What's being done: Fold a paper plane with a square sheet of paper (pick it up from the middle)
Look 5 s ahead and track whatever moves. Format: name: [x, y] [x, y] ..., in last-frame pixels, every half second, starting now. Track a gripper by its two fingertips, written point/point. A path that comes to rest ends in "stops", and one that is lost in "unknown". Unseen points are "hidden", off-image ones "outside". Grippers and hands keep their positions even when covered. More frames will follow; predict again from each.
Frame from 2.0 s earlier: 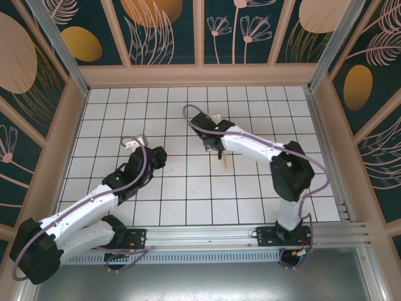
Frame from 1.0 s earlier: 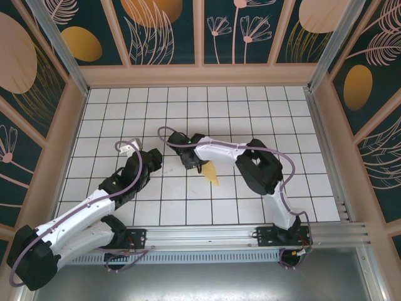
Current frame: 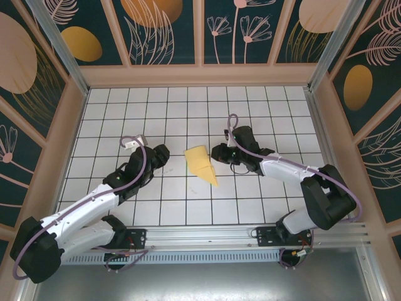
robot's left gripper: [154, 154]/[164, 148] [149, 153]/[164, 142] [148, 156]/[161, 146] [148, 159]/[161, 149] [149, 160]/[164, 151] [159, 159]/[175, 149] [163, 155]/[179, 145] [170, 159]/[183, 148] [173, 159]/[186, 148] [173, 159]/[186, 149] [175, 161]/[188, 151]
robot's right gripper: [211, 153]/[213, 154] [212, 160]/[215, 161] [211, 156]/[216, 158] [205, 154]/[208, 155] [203, 156]/[205, 157] [204, 156]/[207, 159] [203, 145]/[206, 147] [204, 158]/[205, 158] [201, 165]/[203, 165] [202, 165]/[203, 165] [203, 168]/[204, 168]

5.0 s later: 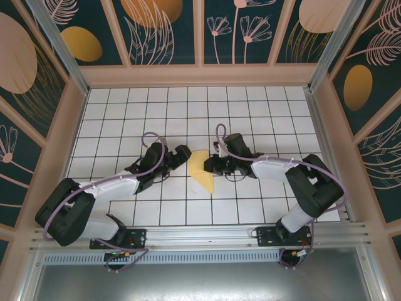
robot's left gripper: [175, 162]/[188, 151] [179, 162]/[192, 153] [185, 163]/[197, 154] [185, 164]/[197, 155] [190, 163]/[199, 157] [195, 160]/[200, 156] [197, 159]/[198, 159] stops
robot's right gripper: [203, 168]/[204, 168] [212, 177]/[213, 177] [212, 176]/[213, 177] [212, 176]/[213, 177] [212, 176]/[213, 177] [212, 176]/[213, 177] [212, 175]/[214, 176] [205, 177]/[213, 175] [204, 173]/[214, 169] [202, 179]/[211, 175] [205, 177]/[210, 174]

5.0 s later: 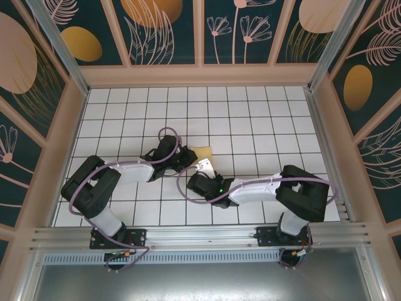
robot's left gripper: [196, 158]/[197, 157] [194, 160]/[198, 156] [194, 156]/[202, 149] [197, 156]/[197, 155] [197, 156]/[197, 156] [187, 154]/[195, 146] [177, 152]/[185, 145] [183, 155]/[189, 149] stops

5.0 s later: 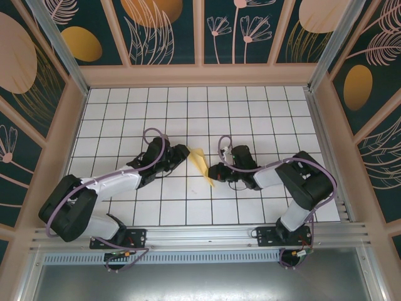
robot's left gripper: [182, 157]/[188, 151] [189, 158]/[195, 153] [198, 156]/[203, 151] [199, 156]/[204, 151] [199, 156]/[204, 152] [199, 156]/[204, 151] [199, 156]/[204, 151] [199, 156]/[204, 151] [199, 156]/[204, 151] [196, 151]/[202, 145] [194, 152]/[200, 146]

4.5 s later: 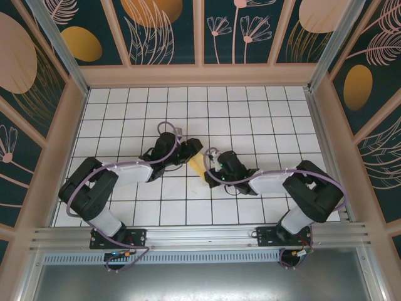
robot's left gripper: [196, 151]/[202, 145] [194, 152]/[200, 146] [191, 156]/[197, 151] [197, 160]/[203, 155] [196, 160]/[202, 155] [192, 164]/[198, 159] stops
robot's right gripper: [205, 175]/[206, 175] [204, 177]/[204, 177] [204, 179]/[204, 179] [202, 179]/[202, 179] [199, 179]/[200, 179] [198, 178]/[200, 178] [199, 179]/[200, 179] [200, 179]/[202, 179] [201, 176]/[203, 176] [202, 181]/[203, 181] [202, 181]/[203, 181]

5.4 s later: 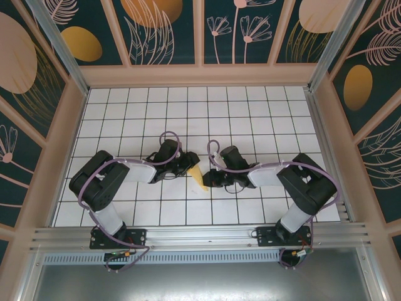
robot's right gripper: [202, 182]/[203, 182] [202, 185]/[203, 185] [202, 187]/[203, 187] [203, 188]/[205, 188] [202, 184]/[204, 184] [202, 187]/[202, 187] [201, 186]/[204, 186] [197, 178]/[197, 178] [196, 181]/[196, 181] [197, 187]/[198, 187] [197, 191]/[197, 191]

